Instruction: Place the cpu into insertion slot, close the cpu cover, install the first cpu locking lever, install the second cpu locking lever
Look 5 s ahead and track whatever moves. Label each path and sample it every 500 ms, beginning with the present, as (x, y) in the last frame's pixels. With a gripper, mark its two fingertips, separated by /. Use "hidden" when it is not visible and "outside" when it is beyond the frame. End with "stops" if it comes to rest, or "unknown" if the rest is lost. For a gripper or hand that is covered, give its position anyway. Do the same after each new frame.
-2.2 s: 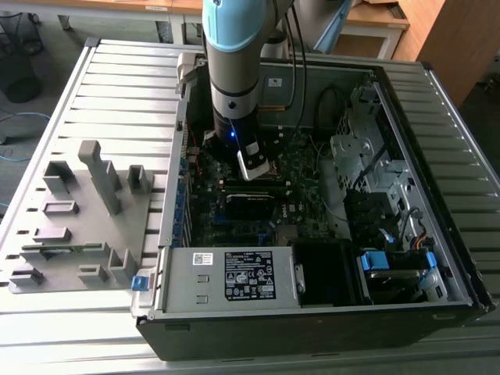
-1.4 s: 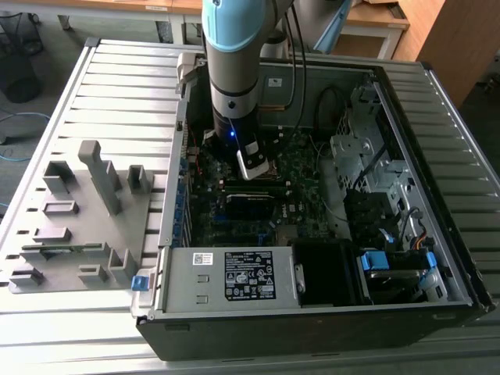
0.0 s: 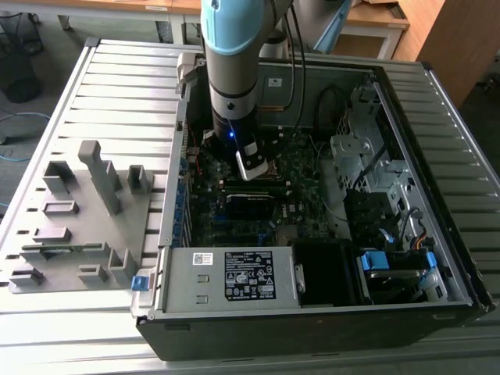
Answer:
black robot gripper: (230, 175)/(235, 175) (230, 175)/(234, 175) (230, 174)/(234, 174) (230, 174)/(234, 174) (229, 168)/(234, 168) (229, 160)/(234, 160) (229, 154)/(234, 154) (230, 153)/(235, 153) (236, 154)/(241, 154) (241, 153)/(246, 153) (246, 152)/(251, 152)

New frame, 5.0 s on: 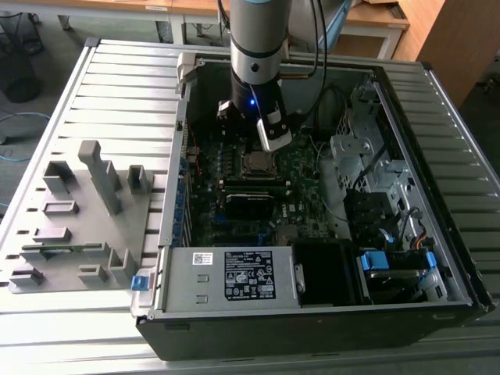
black robot gripper: (246, 152)/(251, 152) (247, 151)/(252, 151) (248, 153)/(253, 153) (250, 158)/(254, 158) (249, 163)/(253, 163) (247, 167)/(252, 167) (244, 171)/(249, 171) (243, 175)/(247, 175) (241, 176)/(246, 176) (239, 177)/(244, 177) (236, 179)/(241, 179)

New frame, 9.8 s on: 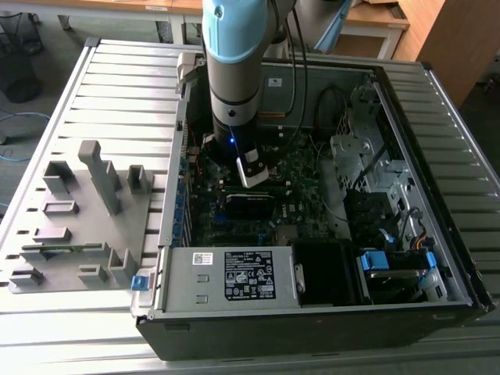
black robot gripper: (230, 180)/(235, 180) (230, 180)/(235, 180) (229, 179)/(234, 179) (229, 176)/(233, 176) (228, 173)/(233, 173) (228, 164)/(233, 164) (228, 154)/(233, 154) (228, 145)/(232, 145) (230, 142)/(235, 142) (235, 142)/(240, 142) (241, 145)/(246, 145)

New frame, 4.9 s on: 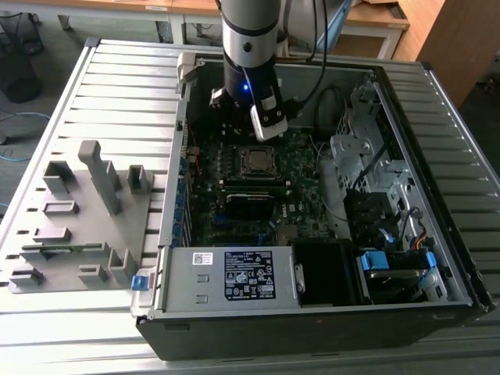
black robot gripper: (241, 145)/(245, 145) (245, 148)/(249, 148) (247, 151)/(252, 151) (248, 153)/(253, 153) (248, 155)/(253, 155) (249, 157)/(253, 157) (249, 160)/(254, 160) (250, 164)/(254, 164) (250, 167)/(255, 167) (248, 172)/(253, 172) (246, 175)/(251, 175)

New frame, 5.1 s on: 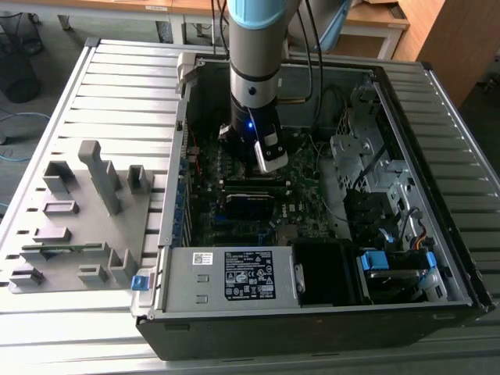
black robot gripper: (246, 176)/(251, 176) (242, 178)/(247, 178) (240, 179)/(245, 179) (240, 180)/(244, 180) (239, 179)/(244, 179) (238, 179)/(243, 179) stops

